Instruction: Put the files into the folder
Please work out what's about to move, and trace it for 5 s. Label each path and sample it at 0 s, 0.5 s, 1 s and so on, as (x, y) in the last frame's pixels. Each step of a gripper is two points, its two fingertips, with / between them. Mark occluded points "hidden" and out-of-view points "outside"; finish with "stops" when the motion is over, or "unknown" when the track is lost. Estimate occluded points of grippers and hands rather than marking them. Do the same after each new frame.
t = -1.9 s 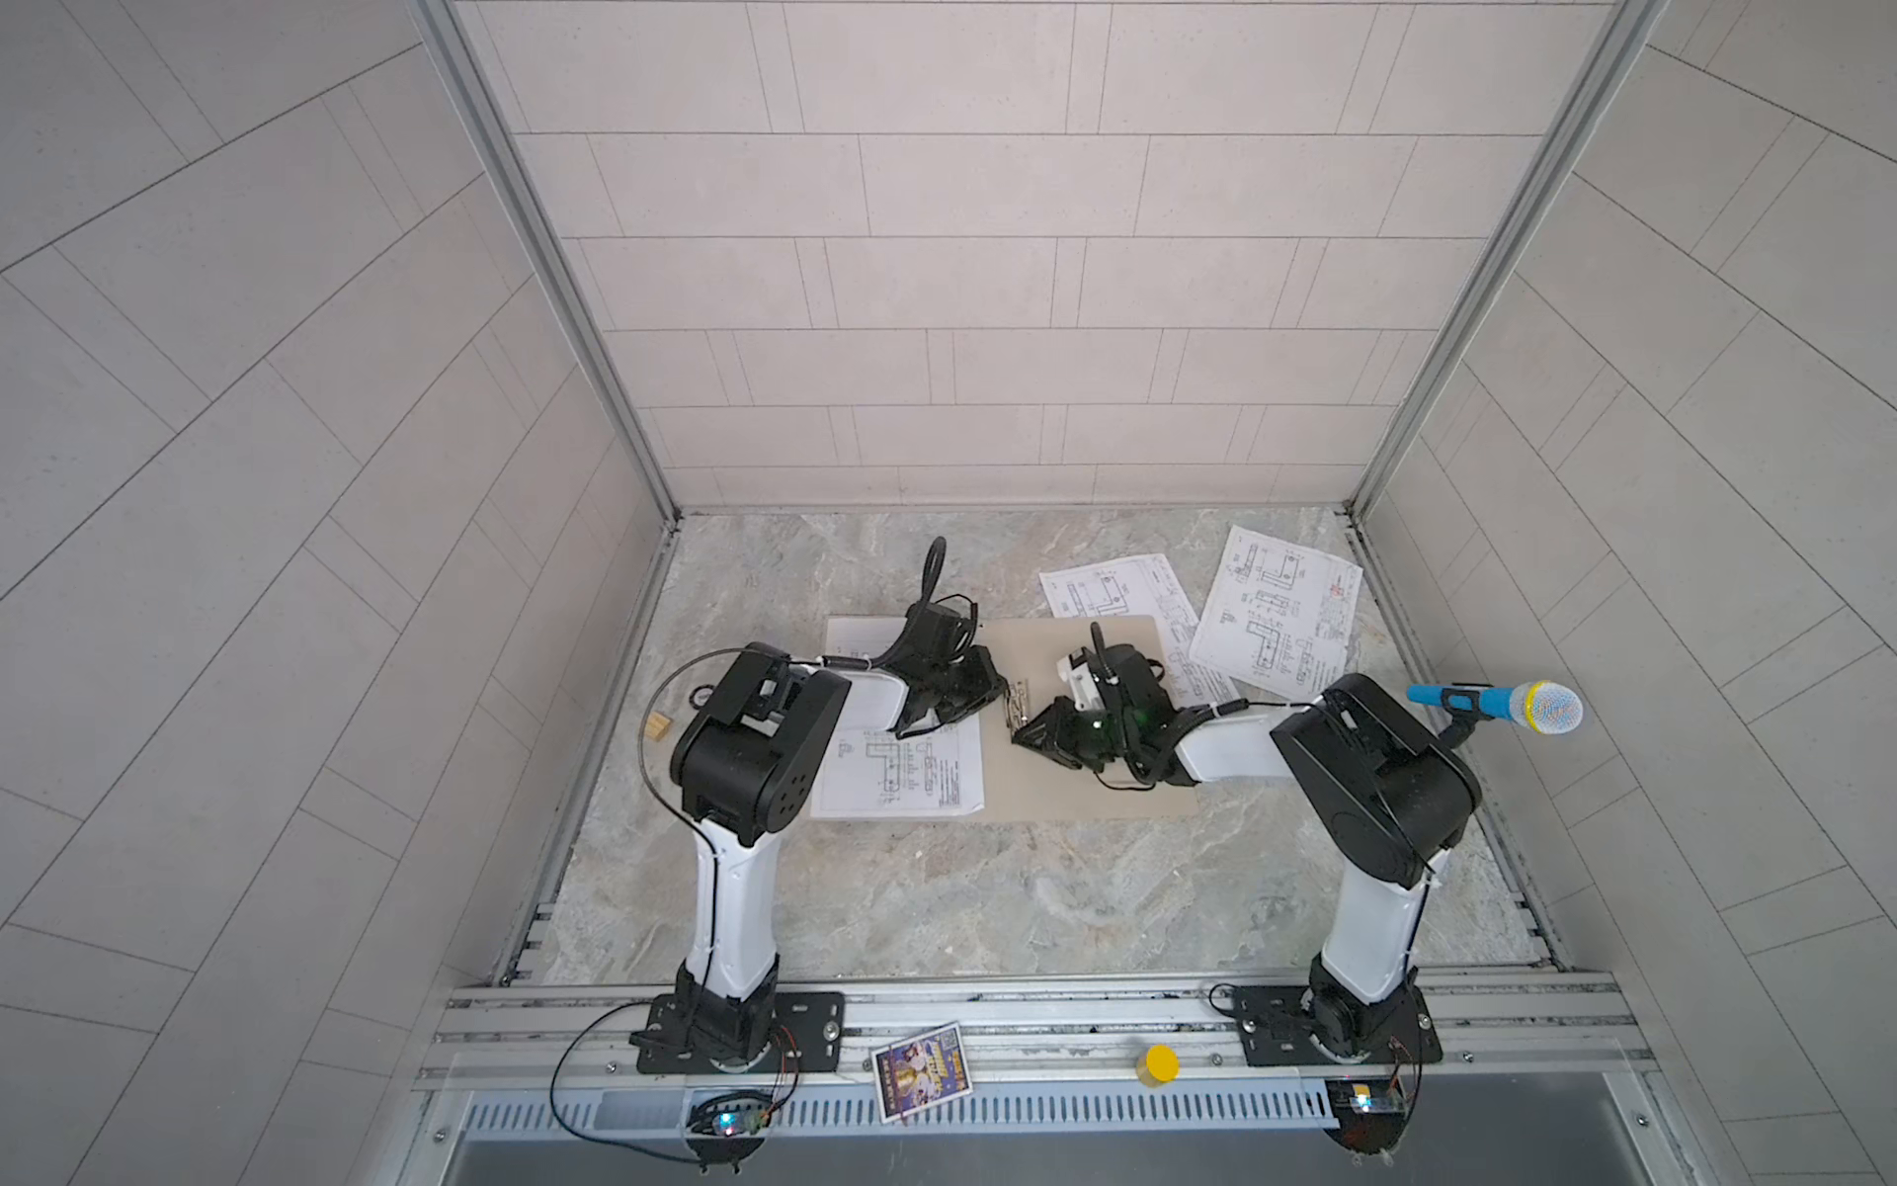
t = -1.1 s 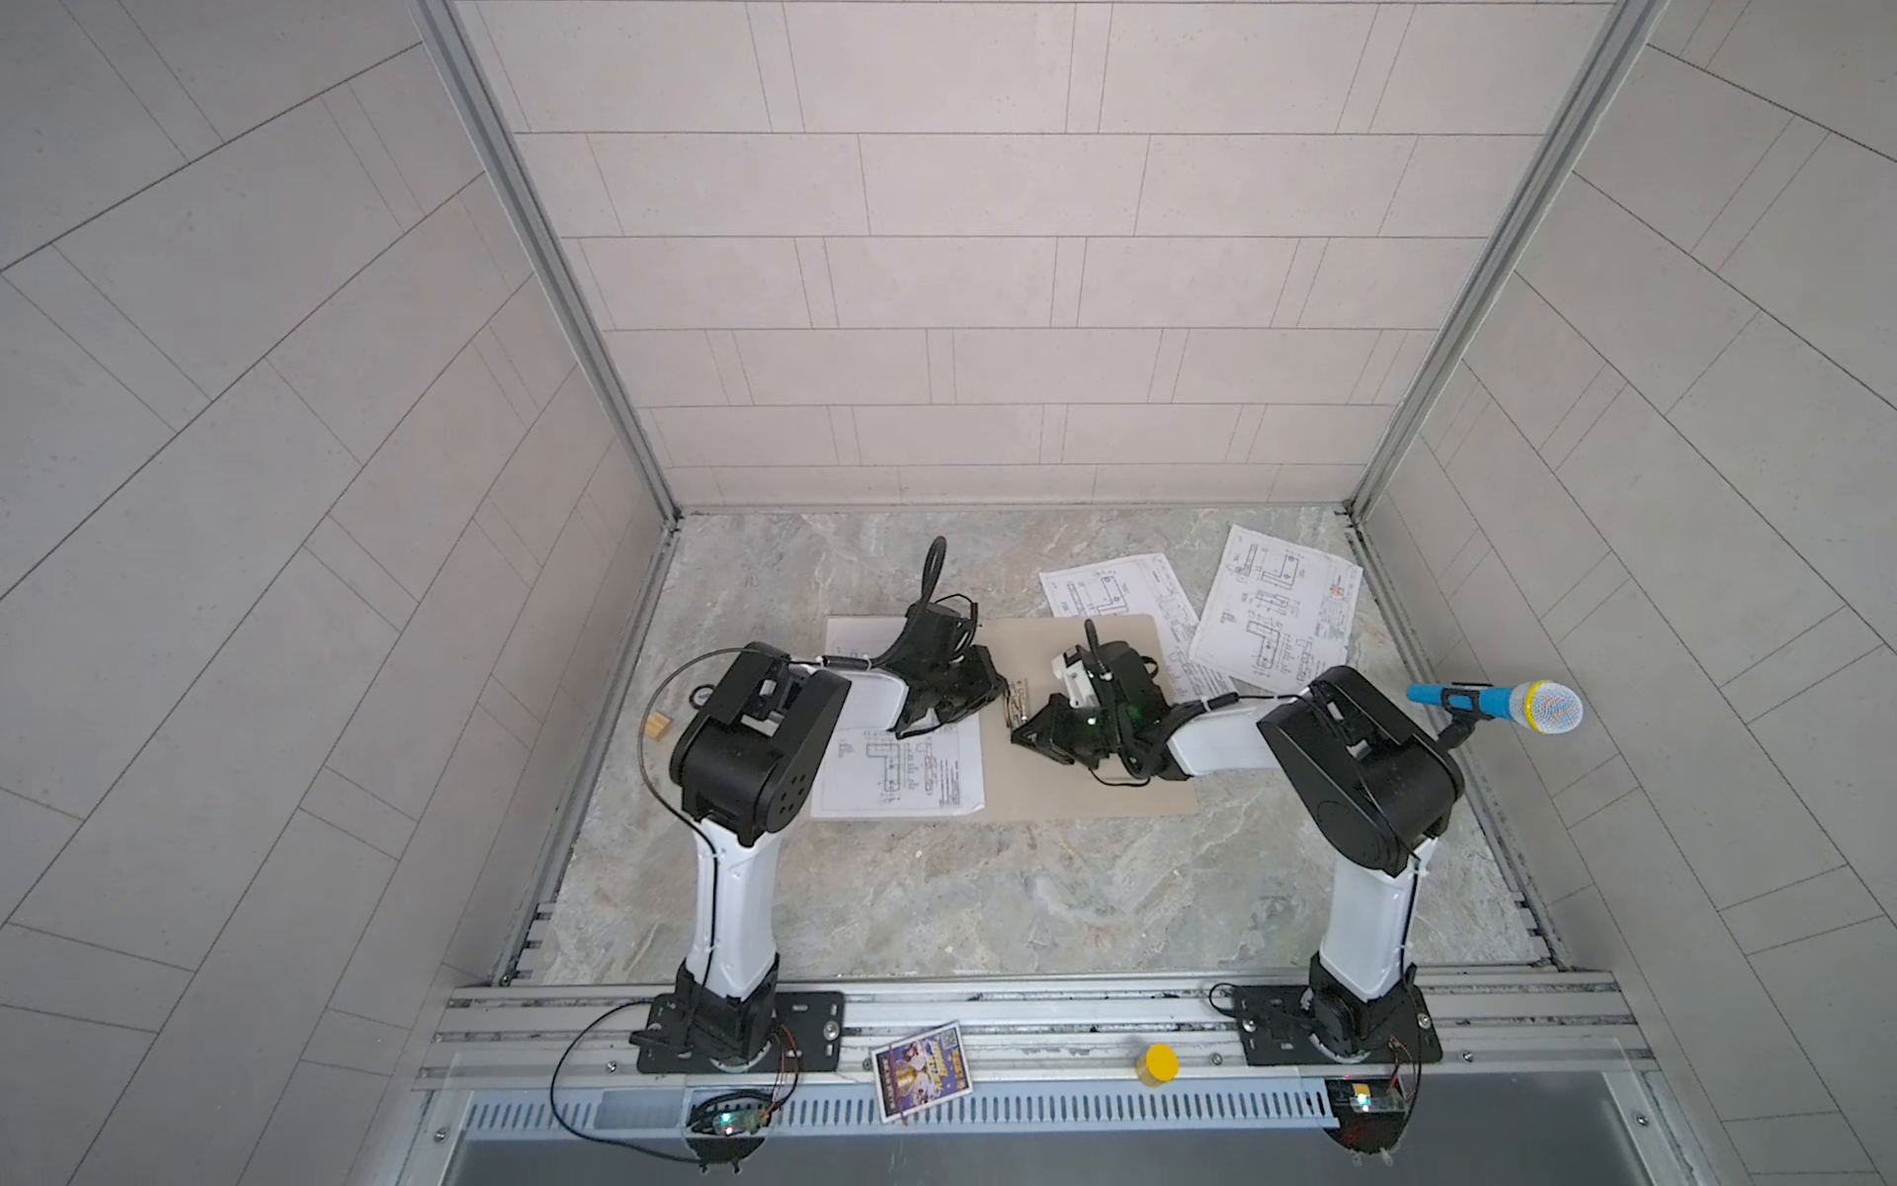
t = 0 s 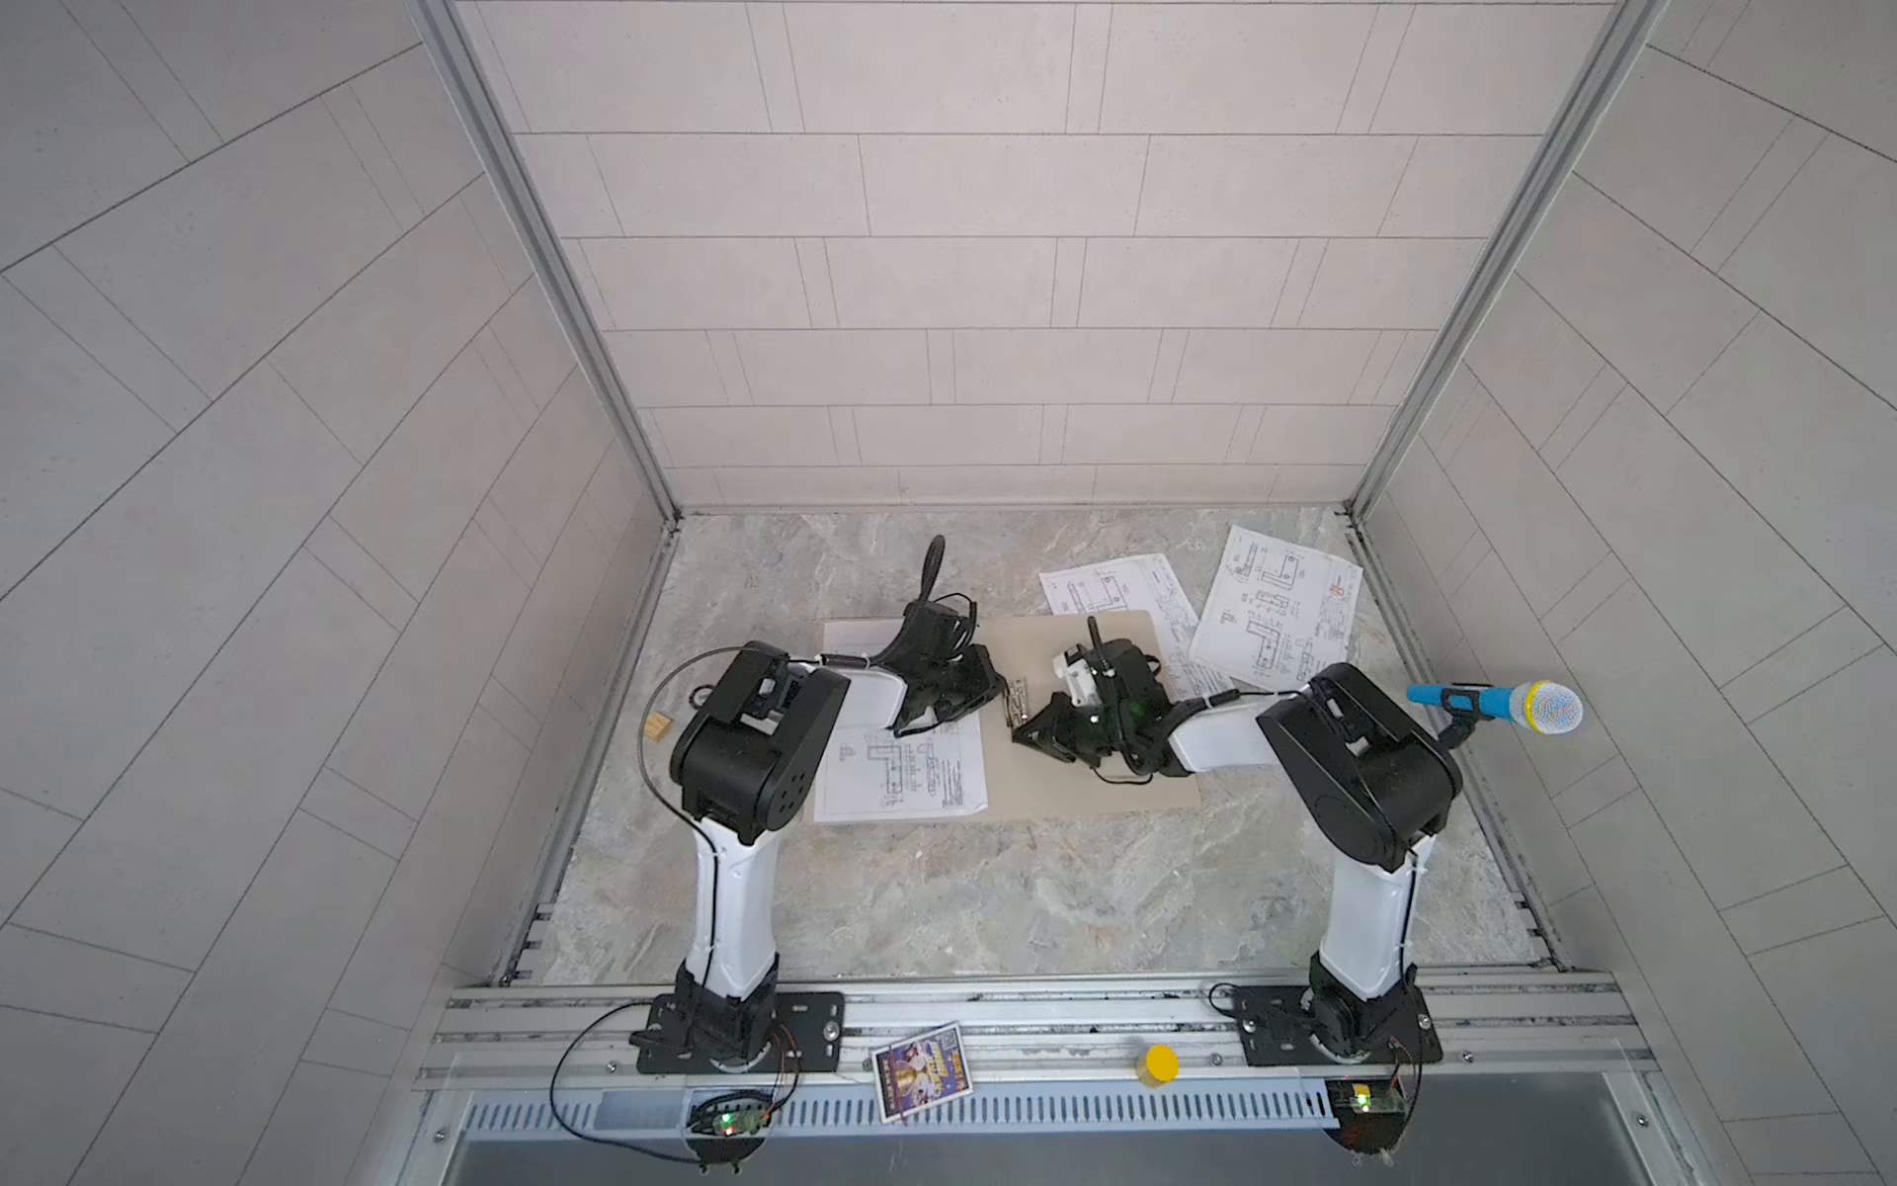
white printed sheet: (901, 715) (905, 716) (911, 720) (917, 725) (920, 728) (925, 737) stops
left gripper: (1008, 688)/(1002, 679) (1010, 684)/(1004, 675) (1013, 681)/(1007, 672) (1018, 679)/(1012, 670) (1020, 679)/(1014, 670) (1018, 677)/(1011, 662) (1021, 678)/(1017, 653) (1032, 692)/(1042, 663) (1040, 700)/(1062, 666) (1028, 679)/(1051, 642) (1007, 660)/(1031, 622)
right gripper: (1011, 732)/(1017, 741) (1016, 731)/(1022, 739) (1023, 728)/(1029, 737) (1031, 723)/(1037, 732) (1032, 713)/(1038, 722) (1025, 691)/(1034, 707) (1036, 680)/(1052, 705) (1078, 706)/(1097, 727) (1112, 726)/(1133, 744) stops

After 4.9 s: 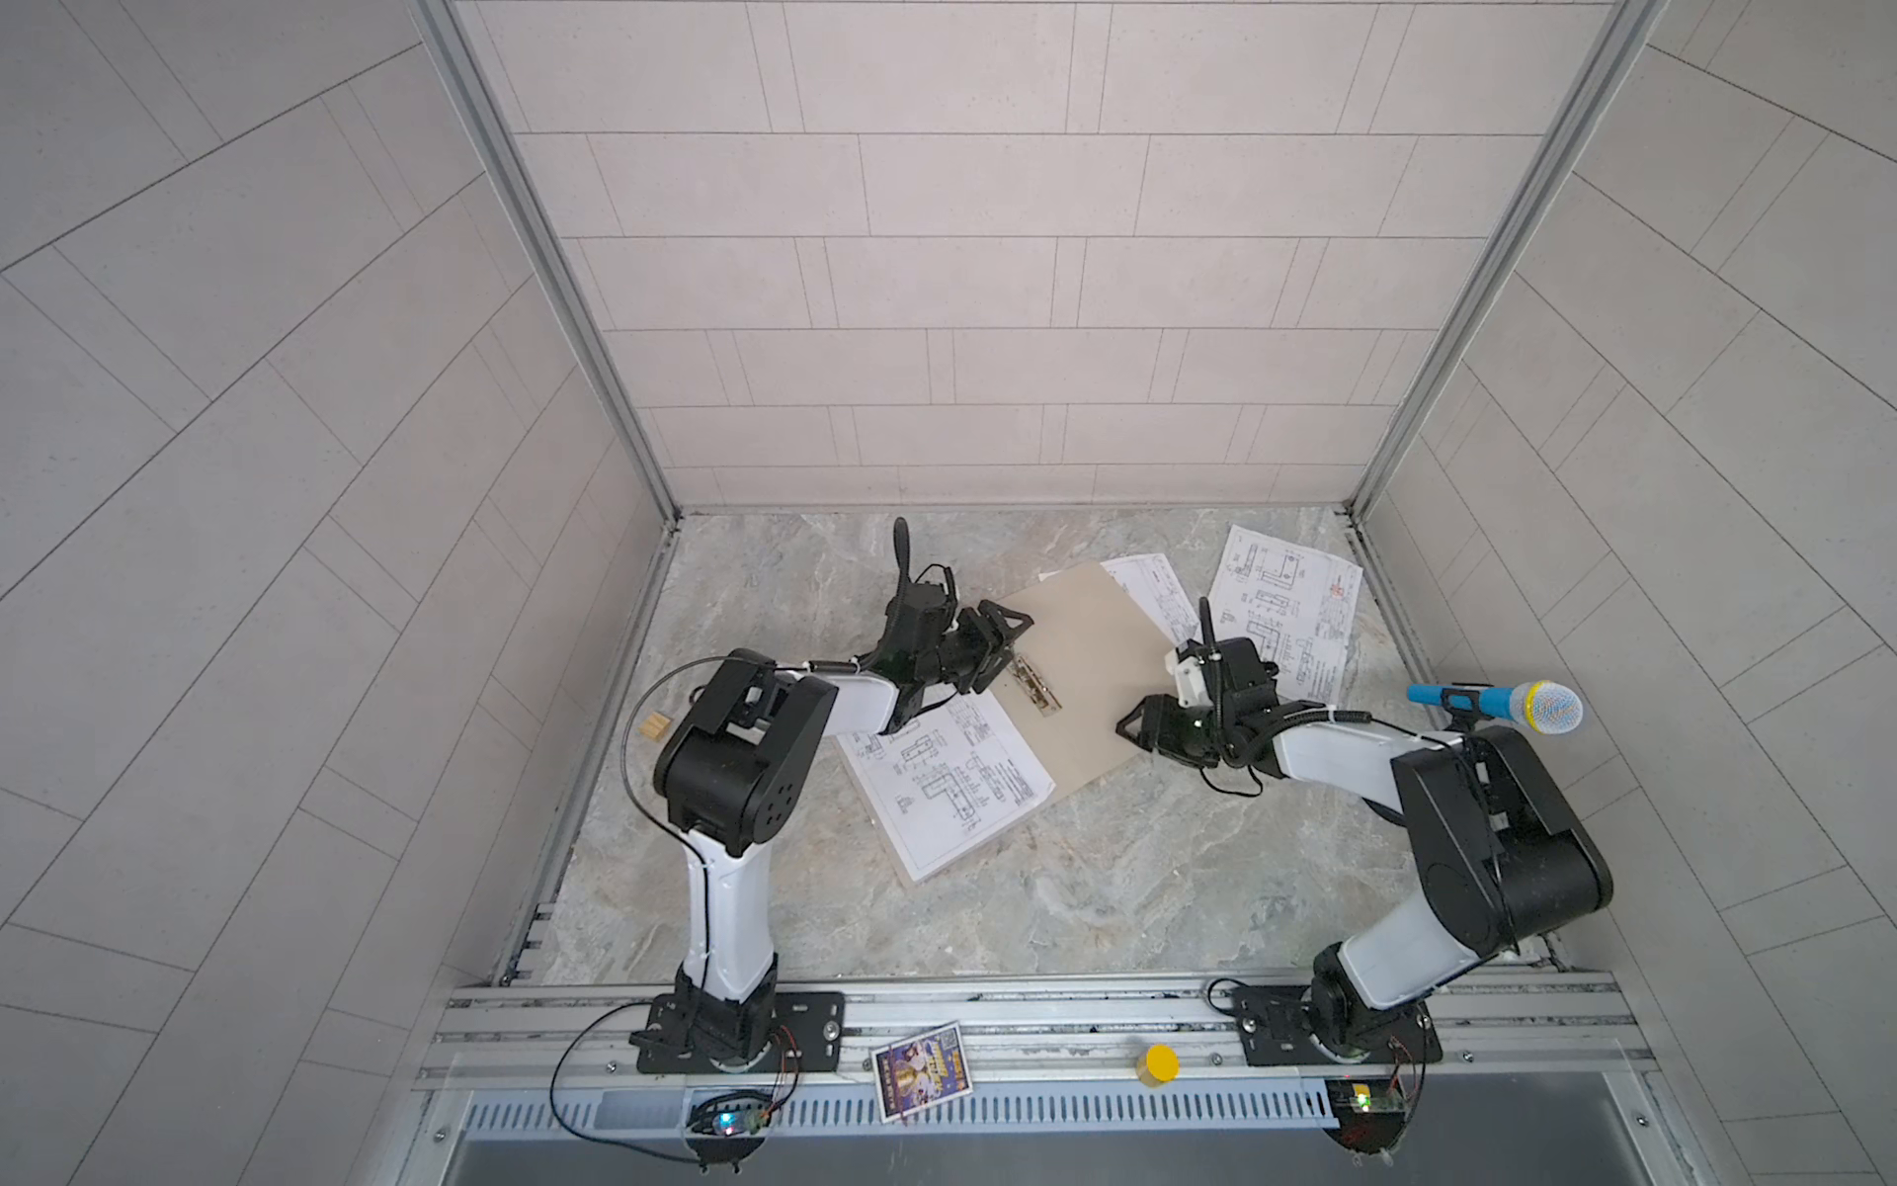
tan folder with metal clip: (1026, 700) (1026, 700) (1026, 700) (1026, 700) (1026, 700) (1025, 700) (1016, 702) (989, 708) (976, 706) (962, 704) (954, 703)
white printed sheet: (931, 741) (931, 741) (931, 741) (931, 741) (931, 741) (930, 741) (919, 738) (885, 729) (873, 723) (861, 718) (854, 715)
white printed sheet: (1135, 643) (1135, 643) (1135, 643) (1135, 643) (1135, 643) (1135, 643) (1132, 650) (1123, 673) stops
left gripper: (1011, 658)/(1034, 620) (993, 667)/(1017, 632) (1000, 669)/(1020, 643) (1004, 671)/(1022, 653) (1002, 676)/(1020, 658) (1002, 685)/(1020, 670) (1001, 686)/(1020, 670) (997, 688)/(1018, 670) (1014, 690)/(1034, 672) (1030, 692)/(1051, 675) (1041, 693)/(1062, 676)
right gripper: (1114, 726)/(1135, 744) (1114, 726)/(1135, 744) (1143, 689)/(1162, 708) (1164, 661)/(1182, 681) (1159, 676)/(1177, 694) (1164, 663)/(1181, 680) (1155, 679)/(1176, 694) (1142, 709)/(1171, 723) (1155, 707)/(1181, 723) (1169, 706)/(1191, 723) (1172, 701)/(1195, 720)

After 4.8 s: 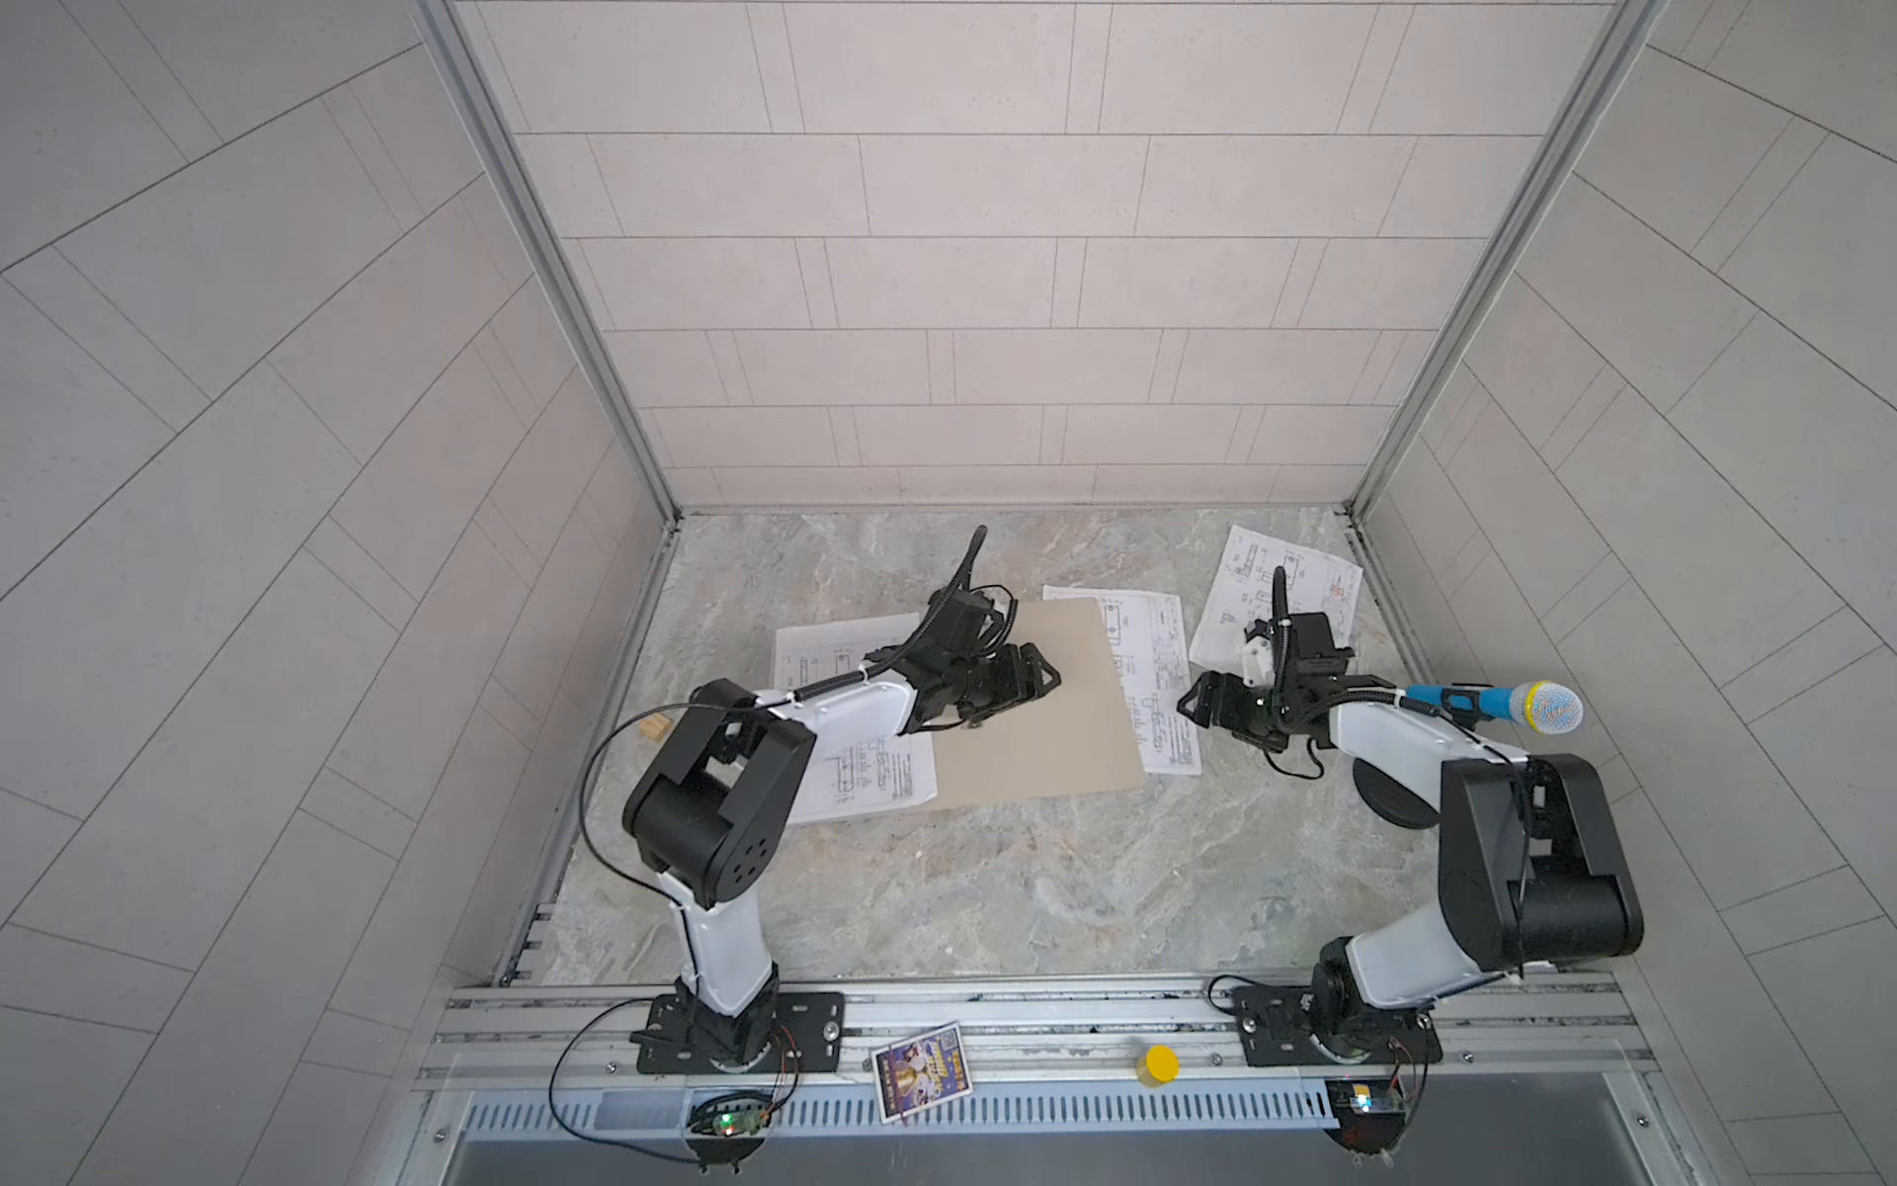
white printed sheet: (1120, 679) (1116, 680) (1112, 682) (1111, 682) (1111, 682) (1111, 682) (1111, 682) (1111, 682) (1144, 643) (1135, 596) (1112, 642)
left gripper: (1040, 694)/(1061, 676) (1043, 692)/(1062, 676) (1046, 691)/(1064, 676) (1046, 691)/(1064, 676) (1049, 688)/(1067, 676) (1049, 688)/(1067, 674) (1052, 688)/(1070, 673) (1052, 688)/(1070, 673) (1058, 673)/(1076, 658) (1002, 596)/(1023, 572) (961, 621)/(982, 598)
right gripper: (1177, 706)/(1197, 723) (1165, 694)/(1191, 715) (1152, 681)/(1184, 707) (1160, 691)/(1192, 713) (1149, 693)/(1182, 714) (1142, 679)/(1177, 699) (1138, 670)/(1171, 691) (1150, 688)/(1159, 697) (1174, 635)/(1180, 643) (1132, 557)/(1138, 566) (1132, 615)/(1138, 624)

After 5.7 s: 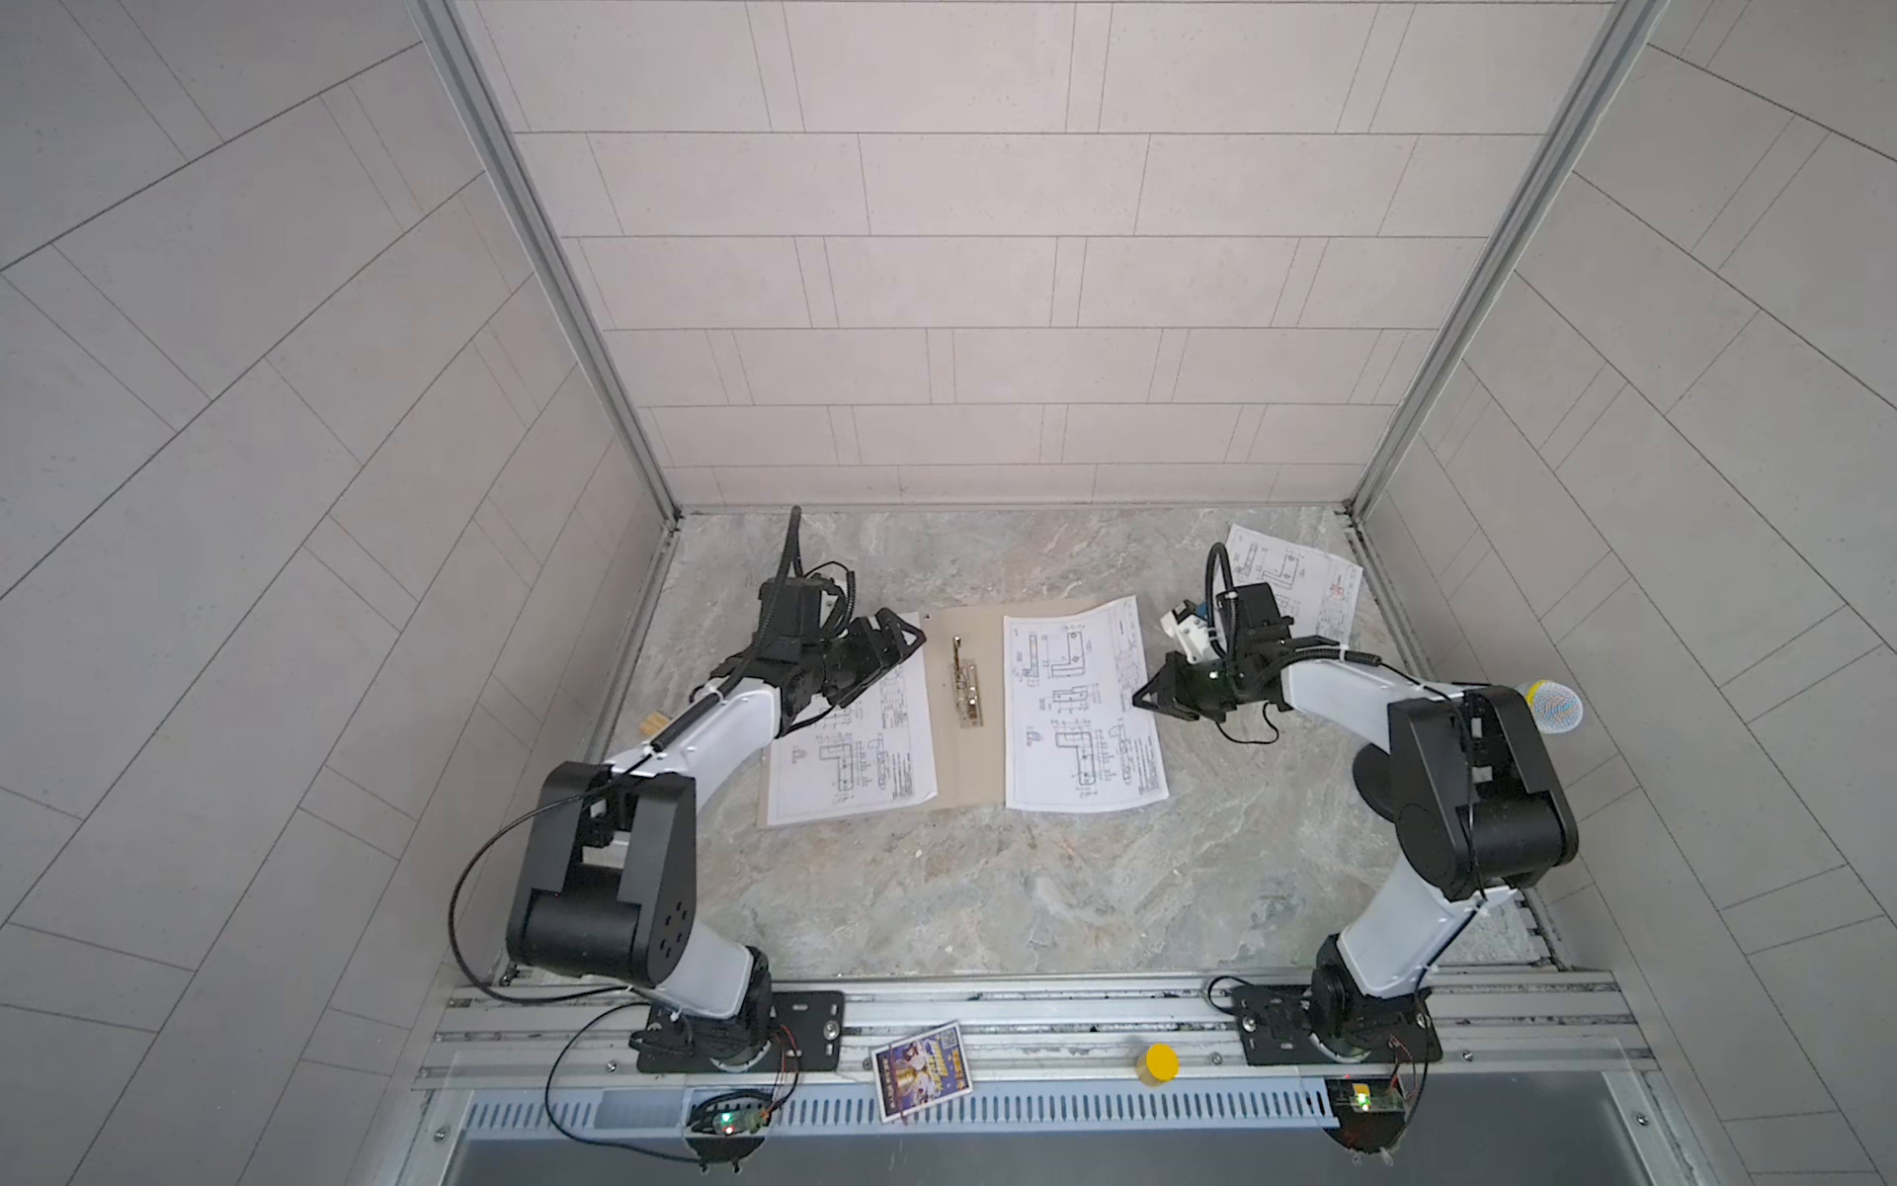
white printed sheet: (1079, 706) (1058, 689) stops
white printed sheet: (1277, 614) (1277, 614) (1277, 614) (1277, 614) (1277, 614) (1277, 614) (1277, 614) (1277, 614) (1271, 615) (1252, 624) (1236, 659)
left gripper: (904, 655)/(925, 635) (908, 659)/(926, 642) (910, 661)/(928, 643) (910, 661)/(928, 643) (910, 661)/(928, 643) (911, 661)/(929, 643) (927, 655)/(943, 636) (1000, 655)/(1015, 633) (1034, 661)/(1049, 637) (1034, 661)/(1049, 637) (1051, 663)/(1066, 640)
right gripper: (1132, 697)/(1138, 706) (1108, 673)/(1114, 682) (1088, 664)/(1094, 673) (1091, 670)/(1097, 679) (1088, 667)/(1094, 676) (1099, 663)/(1111, 673) (1128, 651)/(1145, 665) (1193, 639)/(1199, 660) (1215, 634)/(1215, 660) (1198, 643)/(1196, 670) (1191, 687)/(1188, 714)

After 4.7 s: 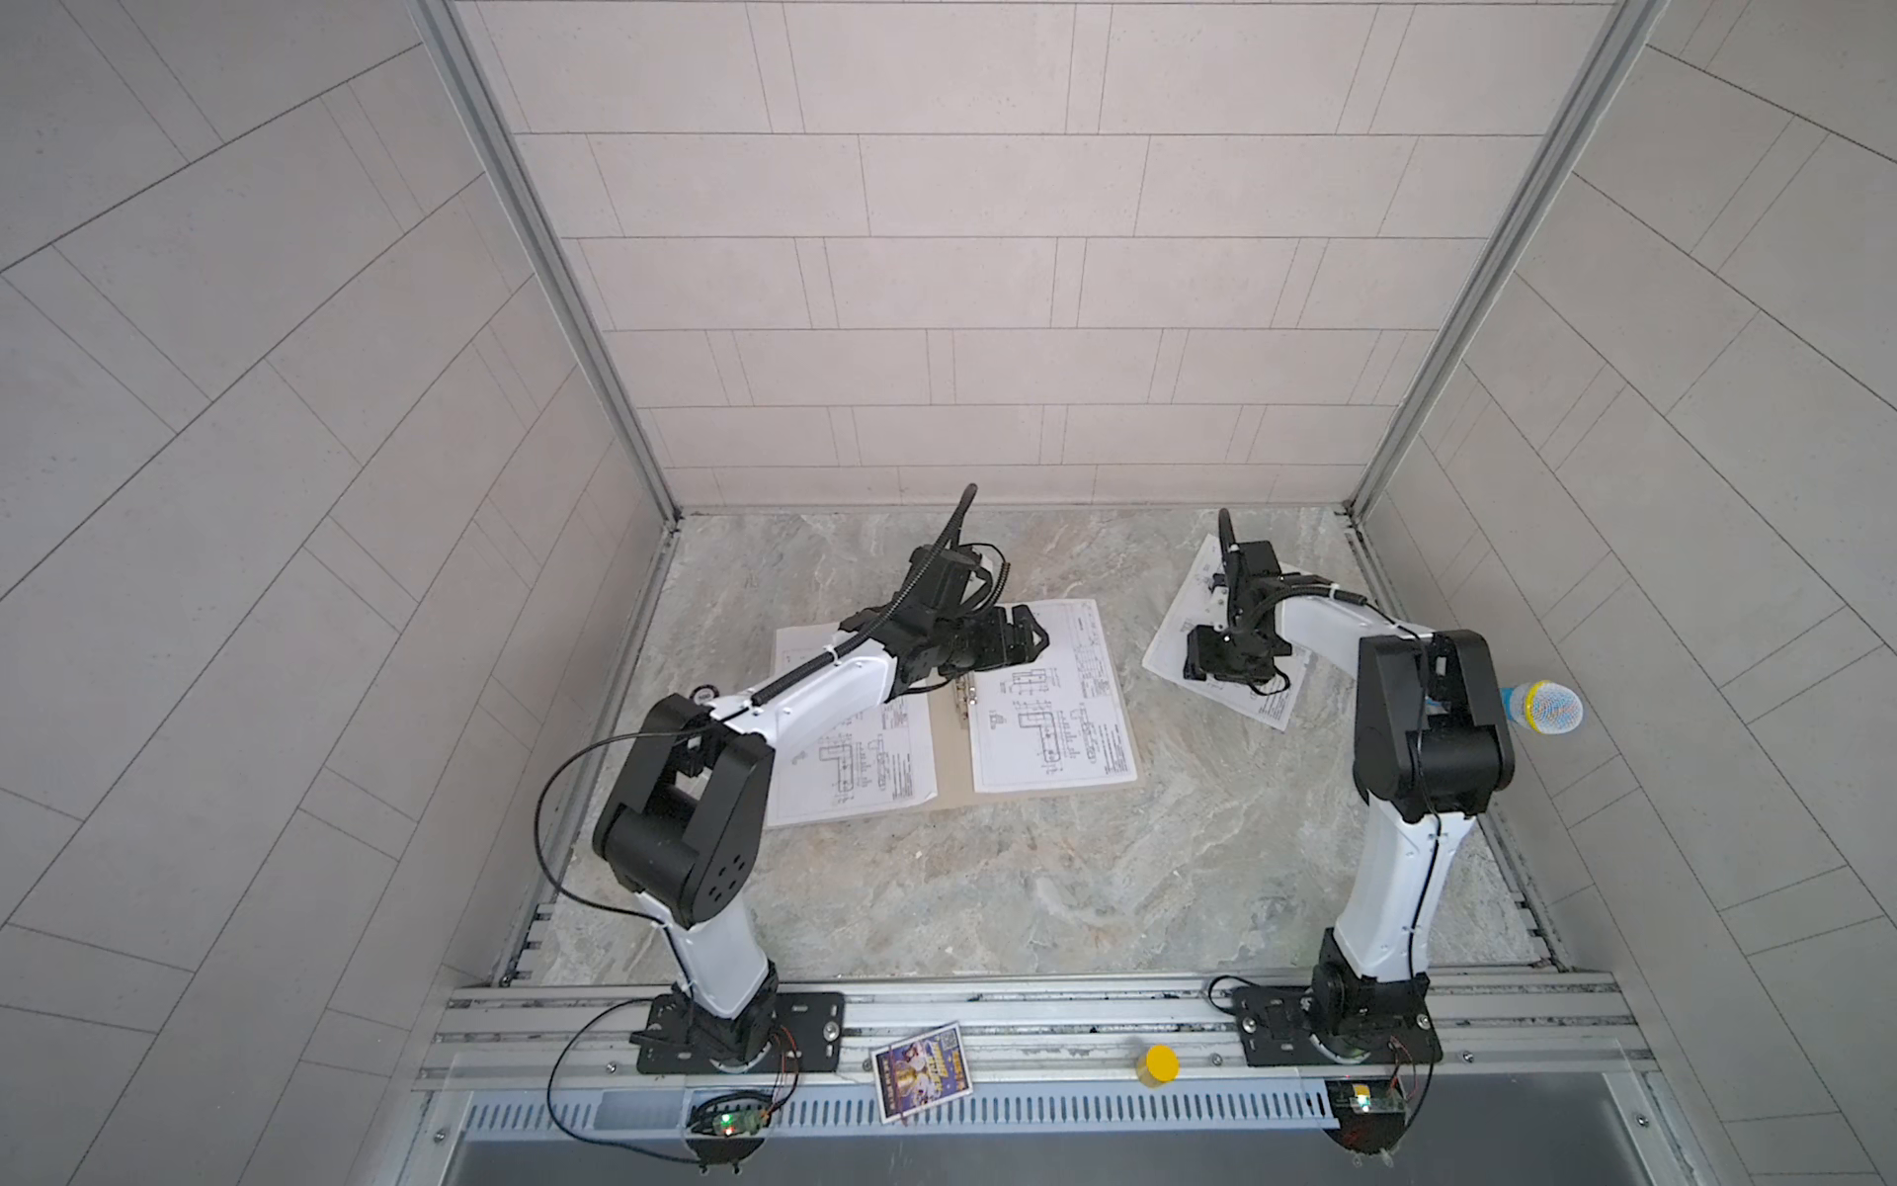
white printed sheet: (1242, 629) (1233, 673) (1233, 673) (1233, 673) (1230, 670) (1227, 667) (1235, 670) (1230, 658) (1142, 627) (1087, 636) (1079, 649)
left gripper: (1034, 661)/(1049, 637) (1070, 666)/(1084, 642) (1153, 677)/(1162, 654) (1172, 685)/(1181, 664) (1182, 685)/(1191, 667) (1183, 682)/(1194, 667) (1183, 685)/(1186, 675) (1177, 664)/(1180, 655) (1101, 641)/(1104, 632) (1051, 646)/(1054, 637) (1037, 661)/(1040, 652)
right gripper: (1189, 652)/(1186, 679) (1202, 698)/(1199, 725) (1270, 672)/(1265, 696) (1259, 701)/(1281, 708) (1254, 686)/(1289, 703) (1254, 682)/(1298, 711) (1254, 682)/(1298, 712) (1251, 682)/(1295, 712) (1188, 678)/(1232, 704) (1165, 671)/(1207, 695) (1147, 679)/(1189, 700)

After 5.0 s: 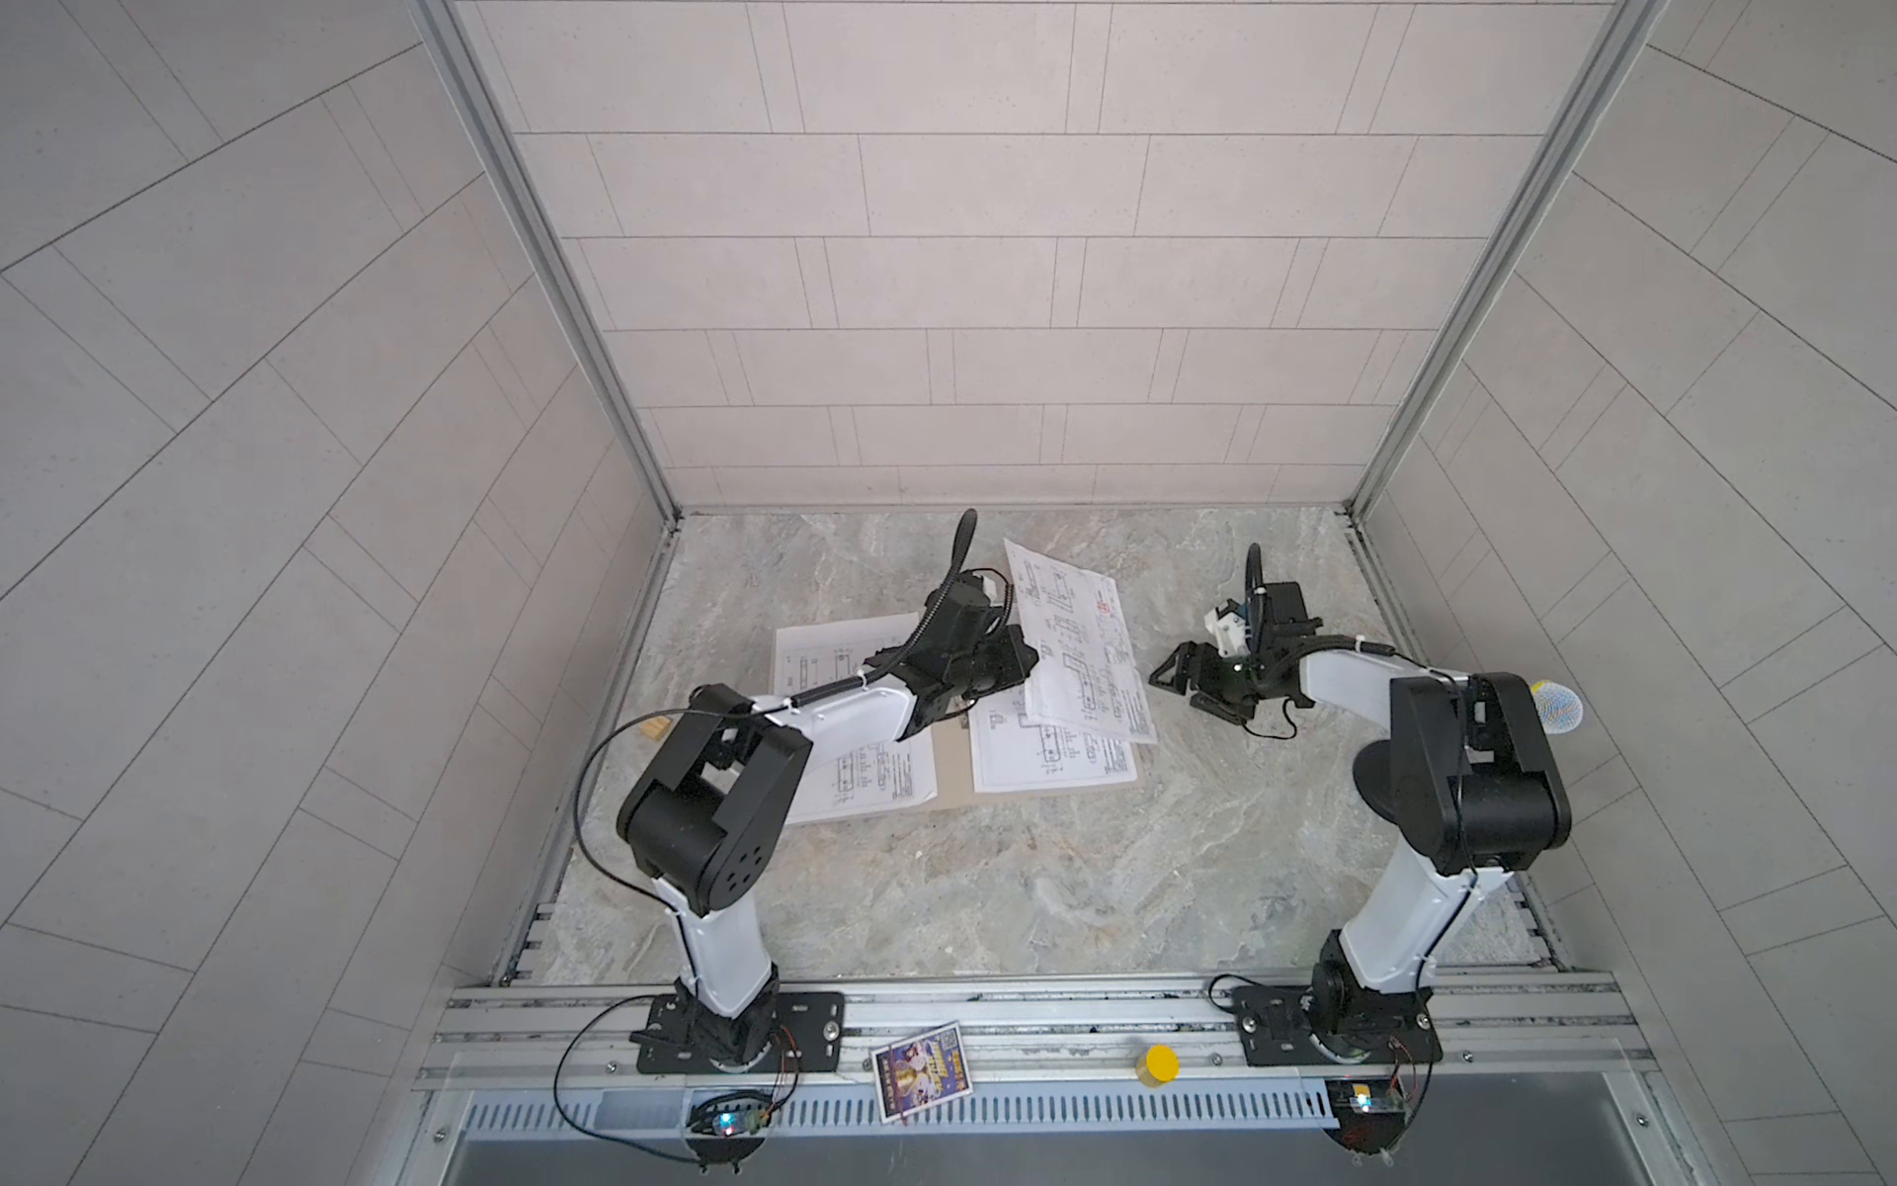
white printed sheet: (1079, 649) (1072, 658) (1067, 673) (1069, 688) (1075, 693) (1073, 694) (1064, 694) stops
left gripper: (1037, 661)/(1040, 652) (1029, 674)/(1031, 665) (1019, 693)/(1022, 684) (1012, 716)/(1022, 696) (1006, 706)/(1018, 683) (937, 700)/(943, 670) (925, 709)/(934, 685) (928, 712)/(937, 689) stops
right gripper: (1147, 679)/(1189, 700) (1131, 674)/(1173, 694) (1117, 666)/(1156, 687) (1107, 657)/(1146, 678) (1101, 651)/(1139, 671) (1097, 652)/(1135, 670) (1091, 655)/(1129, 673) (1085, 654)/(1123, 672) (1083, 648)/(1121, 663) (1077, 636)/(1115, 651) (1069, 630)/(1105, 642)

